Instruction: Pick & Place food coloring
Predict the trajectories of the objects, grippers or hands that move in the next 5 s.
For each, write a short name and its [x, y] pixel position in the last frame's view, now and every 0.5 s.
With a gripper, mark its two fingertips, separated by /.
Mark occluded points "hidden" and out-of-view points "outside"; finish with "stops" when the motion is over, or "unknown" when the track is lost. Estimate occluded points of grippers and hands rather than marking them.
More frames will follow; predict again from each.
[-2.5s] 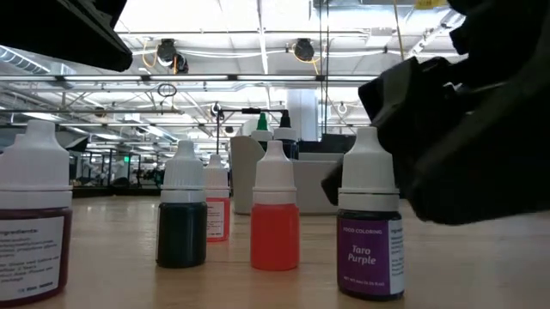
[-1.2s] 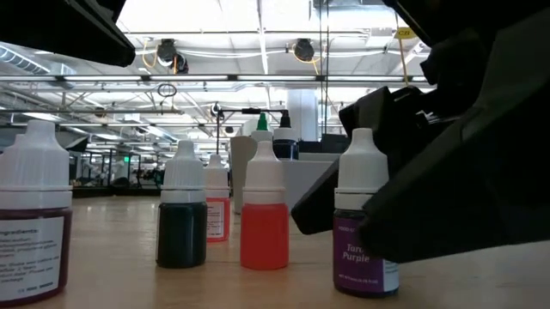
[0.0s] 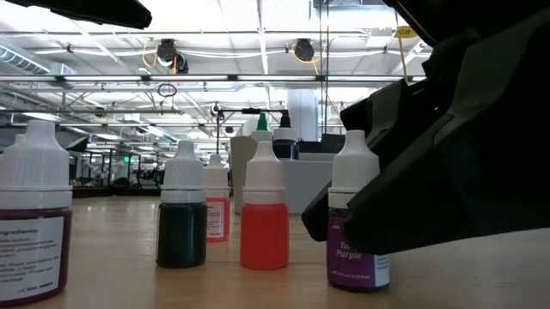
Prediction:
Taro Purple food coloring bottle: [357, 214] [443, 223] [452, 220] [457, 220] [472, 220] stops
robot's left gripper: [151, 18]/[146, 16] [149, 24]/[144, 22] [149, 24]/[144, 21] [149, 23]/[144, 21] [149, 23]/[144, 21] [117, 15]/[110, 10] [125, 15]/[119, 11] [139, 22]/[134, 19] [154, 31]/[150, 28] [154, 31]/[150, 28] [181, 14]/[179, 10]
robot's right gripper: [319, 260]/[304, 249] [428, 301]/[377, 280] [415, 272]/[340, 248] [486, 185]/[381, 186] outside/[415, 124] outside/[413, 52] outside/[482, 2] outside outside/[504, 3] outside/[512, 23] outside

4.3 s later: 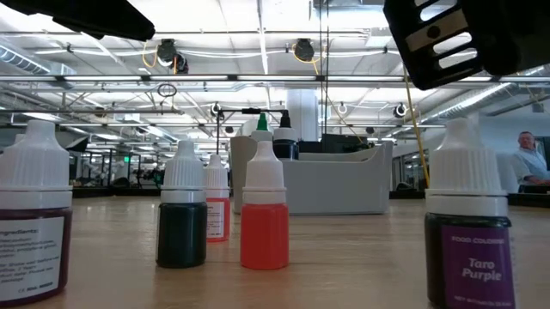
robot's left gripper: [154, 31]/[150, 28] [157, 29]/[153, 26] [194, 24]/[192, 21] [197, 26]/[195, 23] [202, 30]/[201, 27] [216, 44]/[215, 42] [215, 45]/[214, 43] stops
robot's right gripper: outside/[509, 17] outside outside [519, 34]/[413, 73] [511, 89]/[404, 111] [459, 146]/[385, 149] [487, 165]/[402, 168] [519, 96]/[392, 128] outside/[382, 59] outside/[381, 59] [447, 107]/[364, 122]

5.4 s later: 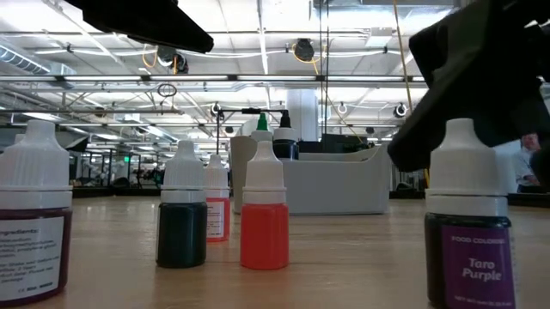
Taro Purple food coloring bottle: [467, 221] [452, 221] [442, 221] [440, 221] [440, 221] [440, 221] [440, 221] [432, 219] [419, 210] [389, 89] [349, 42]
robot's left gripper: [214, 45]/[212, 44] [227, 57]/[226, 57] [229, 59]/[228, 57] [229, 58]/[228, 57] [232, 53]/[230, 52] [232, 53]/[230, 52] [230, 53]/[229, 52] [231, 53]/[230, 52] [231, 53]/[230, 51] [227, 50]/[225, 48] [226, 51]/[224, 50]
robot's right gripper: [486, 191]/[388, 172] [466, 224]/[385, 204] [453, 171]/[366, 178] [435, 172]/[364, 179] [402, 201]/[362, 199] [362, 153]/[358, 154] [417, 187]/[368, 188] [425, 229]/[373, 220] [405, 215]/[378, 212] [383, 93]/[363, 105] [351, 24]/[351, 26]

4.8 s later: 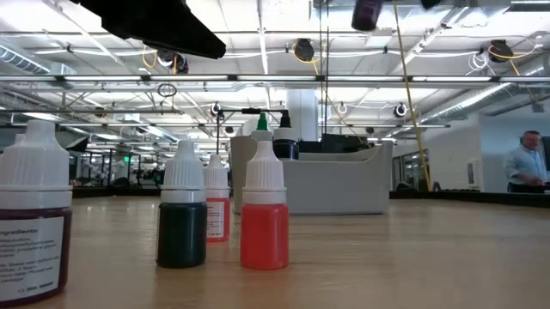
Taro Purple food coloring bottle: [370, 0] [329, 97] [326, 145] [325, 158] [327, 160] [327, 160] hidden hidden hidden hidden hidden
yellow-orange food coloring bottle: [16, 210] [16, 210] [16, 210] [16, 210] [16, 210] [16, 210] [16, 210] [16, 210] [16, 210] [11, 211] [3, 212]
gray plastic caddy: [311, 180] [311, 180] [311, 180] [311, 180] [312, 180] [315, 180] [321, 181] [326, 181] stops
green-tipped squeeze bottle: [262, 159] [262, 159] [262, 159] [262, 159] [263, 159] [266, 159] [273, 160] [279, 160] stops
dark blue squeeze bottle: [284, 158] [284, 158] [284, 158] [285, 158] [286, 158] [288, 158] [294, 159] [300, 160] stops
robot's left gripper: [226, 51]/[224, 49] [226, 51]/[224, 50] [228, 48]/[227, 47] [234, 47]/[233, 46] [235, 49]/[234, 48] [235, 49]/[234, 48] [235, 49]/[234, 48] [233, 47]/[232, 45] outside outside [46, 145]/outside
robot's right gripper: outside/[365, 1] [330, 105]/[332, 106] [322, 149]/[324, 149] [327, 162]/[329, 162] [330, 166]/[332, 165] [334, 171]/[335, 170] [335, 174]/[336, 173] [334, 135]/[334, 135] outside outside outside

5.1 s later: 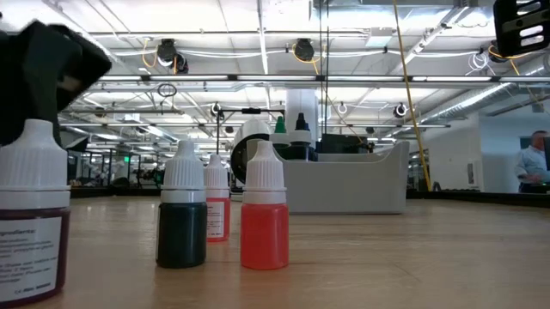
yellow-orange food coloring bottle: [2, 212] [2, 212] hidden hidden [3, 133] hidden hidden [369, 90] [358, 135] [356, 146] [355, 163]
robot's left gripper: [47, 169]/outside [32, 209]/outside [4, 205]/outside [12, 220]/outside [9, 174]/outside outside outside [371, 98]/[375, 95] [366, 134]/[366, 135] [360, 149]/[361, 151] [361, 164]/[362, 165]

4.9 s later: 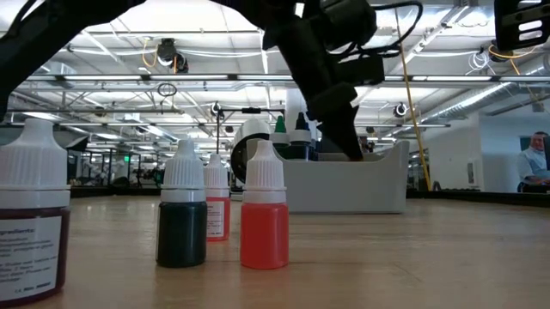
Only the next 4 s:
robot's left gripper: [359, 161]/[360, 162] [361, 170]/[362, 172] [361, 170]/[362, 172] [361, 170]/[362, 172] [362, 170]/[363, 171] [363, 172]/[364, 173] [365, 173]/[366, 174] [363, 174]/[365, 175] [331, 32]/[330, 8]

